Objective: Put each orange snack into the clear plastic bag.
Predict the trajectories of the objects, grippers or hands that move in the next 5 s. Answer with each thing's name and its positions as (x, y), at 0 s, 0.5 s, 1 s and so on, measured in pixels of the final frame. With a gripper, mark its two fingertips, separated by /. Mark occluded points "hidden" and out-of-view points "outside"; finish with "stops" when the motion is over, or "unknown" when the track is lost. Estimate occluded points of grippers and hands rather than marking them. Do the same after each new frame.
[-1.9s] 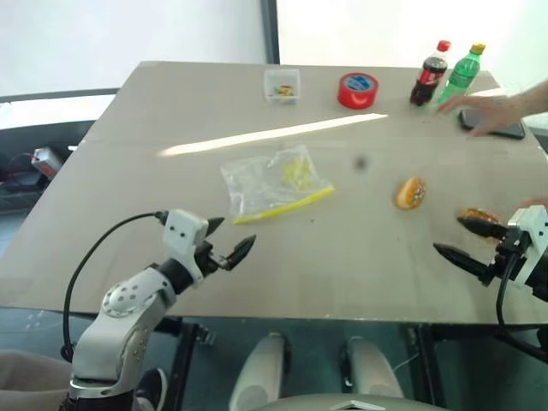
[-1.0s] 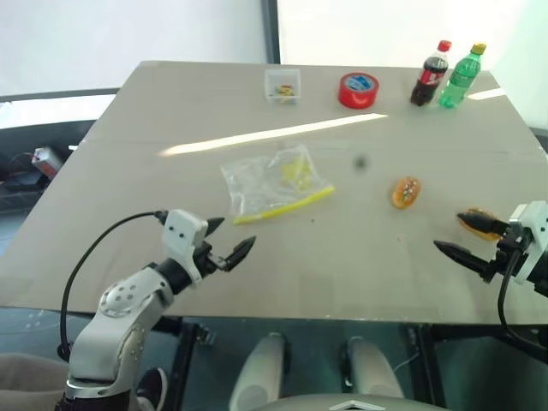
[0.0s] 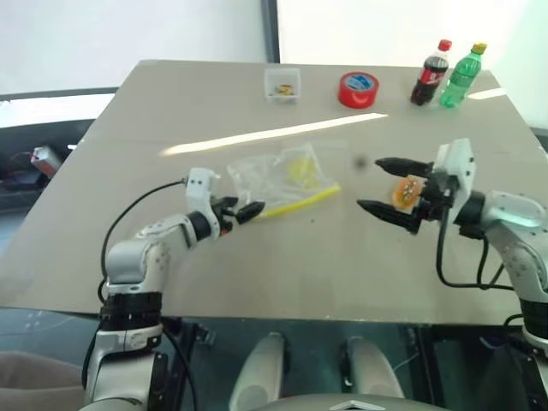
clear plastic zip bag: (282, 181) (290, 178) (292, 190) (294, 188) (292, 177) (286, 177) (285, 178) (284, 177) (290, 173) (294, 165) (293, 165)
left gripper: (238, 199)/(265, 203) (264, 206)/(267, 209) (271, 214)/(274, 216) (268, 209)/(271, 210) (268, 197)/(278, 213) (264, 195)/(272, 213) (267, 195)/(273, 211) (270, 197)/(274, 207) (273, 192)/(275, 198) (275, 185)/(276, 189) (277, 188)/(279, 192)
right gripper: (356, 201)/(375, 162) (340, 214)/(357, 178) (337, 208)/(341, 187) (337, 201)/(335, 192) (334, 186)/(334, 180) (328, 182)/(330, 177) (327, 183)/(328, 178) (326, 183)/(327, 179) (323, 187)/(332, 165) (321, 187)/(326, 178) (315, 178)/(319, 175)

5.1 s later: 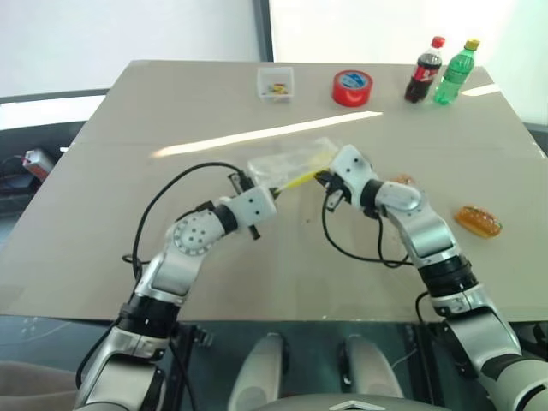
clear plastic zip bag: (293, 165) (292, 165) (296, 170) (299, 167) (294, 159) (295, 159) (296, 159) (303, 163) (309, 167) (315, 167) (326, 168)
small orange bun: (402, 190) (402, 190) (402, 190) (397, 188) (397, 196) (403, 192) (409, 184) (381, 179) (353, 173) (335, 167) (340, 172)
left gripper: (277, 189)/(280, 193) (280, 194)/(282, 198) (283, 194)/(285, 198) (283, 186)/(285, 188) (273, 178)/(275, 182) (275, 180)/(277, 183) (277, 179)/(278, 182) (285, 185)/(287, 188) (294, 190)/(295, 194) (304, 193)/(307, 196) (304, 181)/(306, 183)
right gripper: (314, 176)/(318, 173) (307, 174)/(312, 170) (310, 177)/(315, 170) (310, 189)/(322, 153) (362, 187)/(395, 176) (384, 189)/(420, 185) (396, 188)/(419, 182) (371, 186)/(391, 175) (346, 183)/(364, 169) (330, 178)/(346, 162) (354, 191)/(378, 164)

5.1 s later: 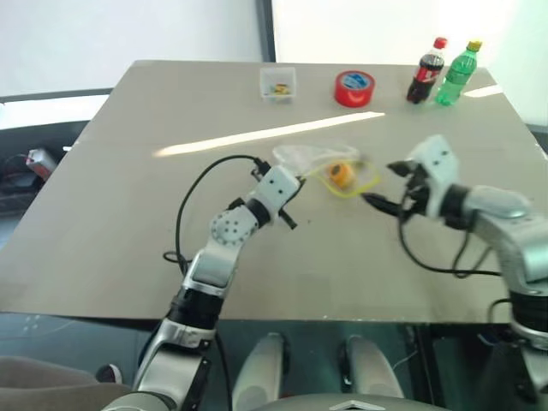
clear plastic zip bag: (328, 168) (330, 168) (329, 169) (328, 169) (327, 171) (325, 172) (324, 173) (321, 173) (326, 169) (341, 163) (353, 163)
small orange bun: (342, 174) (344, 174) (343, 176) (341, 176) (337, 173) (328, 169) (322, 167) (321, 168) (325, 165) (335, 161) (346, 161)
long orange bun: hidden (482, 222) (463, 210) (402, 190) (349, 185) (337, 182) (330, 181) (330, 182) (334, 175) (344, 166) (350, 167)
left gripper: (303, 177)/(306, 180) (307, 177)/(309, 180) (308, 178)/(310, 181) (307, 180)/(310, 183) (308, 183)/(311, 185) (309, 185)/(311, 188) (309, 187)/(311, 190) (307, 190)/(310, 193) (308, 184)/(311, 186) (313, 167)/(315, 170) (321, 154)/(324, 156)
right gripper: (360, 194)/(386, 165) (452, 219)/(482, 202) (452, 215)/(472, 199) (397, 196)/(412, 182) (349, 194)/(363, 176) (343, 196)/(359, 169) (350, 203)/(365, 172) (360, 189)/(369, 164) (373, 171)/(376, 167) (395, 158)/(400, 148) (403, 157)/(412, 133)

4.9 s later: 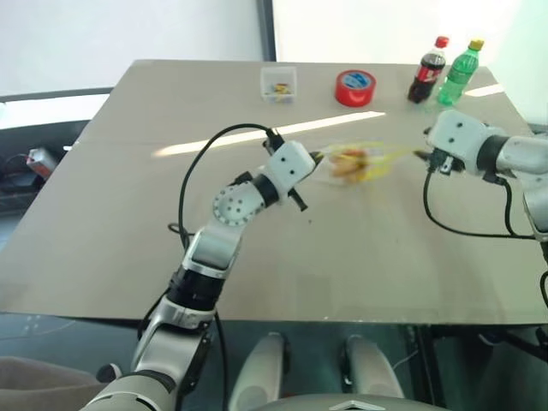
small orange bun: (346, 160) (346, 164) (343, 168) (342, 171) (342, 172) (341, 173) (340, 173) (330, 177) (328, 179) stops
long orange bun: (350, 167) (348, 170) (348, 173) (349, 175) (348, 176) (348, 176) (348, 176) (343, 177) (341, 179) stops
left gripper: (321, 153)/(324, 156) (322, 156)/(325, 158) (323, 161)/(325, 164) (323, 162)/(325, 165) (320, 163)/(322, 166) stops
right gripper: (414, 152)/(424, 132) (359, 175)/(366, 140) (332, 176)/(330, 139) (328, 178)/(323, 142) (323, 171)/(320, 157) (328, 172)/(325, 159) (327, 165)/(326, 160) (351, 156)/(350, 151) (351, 162)/(350, 152) (347, 166)/(345, 137) (347, 167)/(344, 135)

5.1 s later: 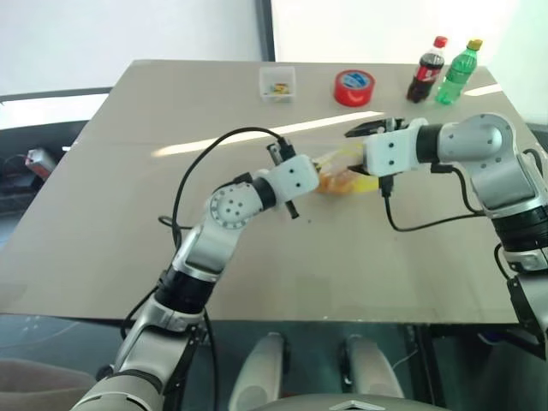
clear plastic zip bag: (348, 170) (348, 171) (347, 170) (347, 171) (347, 171) (347, 171) (348, 170) (350, 169) (343, 157) (323, 152) (312, 172)
small orange bun: (328, 182) (327, 183) (326, 183) (326, 183) (326, 183) (326, 183) (325, 183) (324, 182) (312, 172) (290, 164) (285, 175)
long orange bun: (341, 182) (339, 183) (339, 183) (339, 184) (339, 184) (339, 184) (340, 183) (340, 181) (333, 172) (314, 161) (304, 163)
left gripper: (319, 164)/(320, 168) (318, 164)/(319, 167) (318, 164)/(319, 168) (318, 164)/(320, 168) (319, 164)/(320, 168) (319, 164)/(320, 168) (317, 163)/(318, 167) (314, 162)/(315, 165) (303, 139)/(305, 142) (289, 143)/(291, 147) (290, 200)/(293, 204)
right gripper: (347, 168)/(344, 135) (335, 160)/(334, 156) (333, 159)/(332, 154) (333, 165)/(331, 149) (335, 165)/(332, 150) (336, 162)/(334, 154) (353, 157)/(353, 152) (382, 151)/(382, 147) (399, 132)/(399, 128) (401, 131)/(402, 127) (400, 165)/(402, 161)

